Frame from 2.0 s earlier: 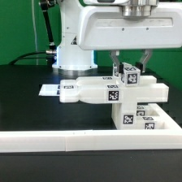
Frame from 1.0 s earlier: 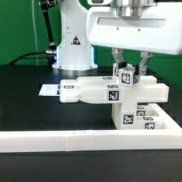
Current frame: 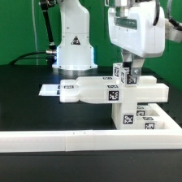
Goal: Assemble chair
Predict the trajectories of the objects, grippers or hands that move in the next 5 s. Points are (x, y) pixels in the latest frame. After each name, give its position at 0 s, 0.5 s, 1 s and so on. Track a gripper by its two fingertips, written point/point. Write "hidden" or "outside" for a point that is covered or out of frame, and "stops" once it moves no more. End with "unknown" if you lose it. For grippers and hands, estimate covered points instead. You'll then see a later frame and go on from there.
gripper: (128, 71)/(135, 75) (122, 70)/(144, 76) (116, 71)/(148, 74) (113, 72)/(148, 72) (122, 72)/(137, 72) (122, 72)/(137, 73) (124, 71)/(133, 73) (126, 71)/(130, 75) (129, 71)/(128, 75) (127, 69)/(132, 77) (120, 70)/(143, 75)

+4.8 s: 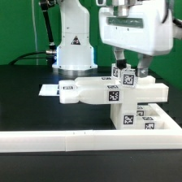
gripper: (123, 69)/(139, 76) (117, 71)/(145, 75) (112, 73)/(145, 75) (121, 73)/(136, 74) (124, 73)/(135, 75) (127, 73)/(132, 76) (131, 73)/(130, 76) (132, 73)/(129, 77) (128, 70)/(133, 78) (120, 71)/(141, 78) (117, 74)/(146, 77)

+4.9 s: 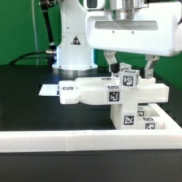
gripper: (117, 73)/(145, 78) (116, 74)/(143, 77) (122, 75)/(136, 76) (125, 75)/(135, 77) (130, 75)/(134, 78) (133, 75)/(131, 78) (135, 74)/(130, 80) (131, 73)/(134, 81) (123, 74)/(141, 80) (118, 74)/(146, 79) (115, 75)/(141, 78)

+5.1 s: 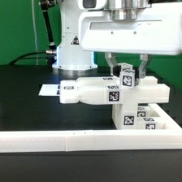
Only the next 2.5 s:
white cube chair nut: (130, 79) (130, 80) (131, 80) (129, 80) (126, 80) (121, 80)
white chair assembly: (121, 100) (121, 100) (122, 100) (121, 99) (118, 99) (115, 100)
gripper: (119, 76)/(137, 78) (122, 76)/(135, 78) (124, 76)/(131, 78) (128, 75)/(129, 78) (126, 75)/(123, 78) (126, 74)/(122, 78)

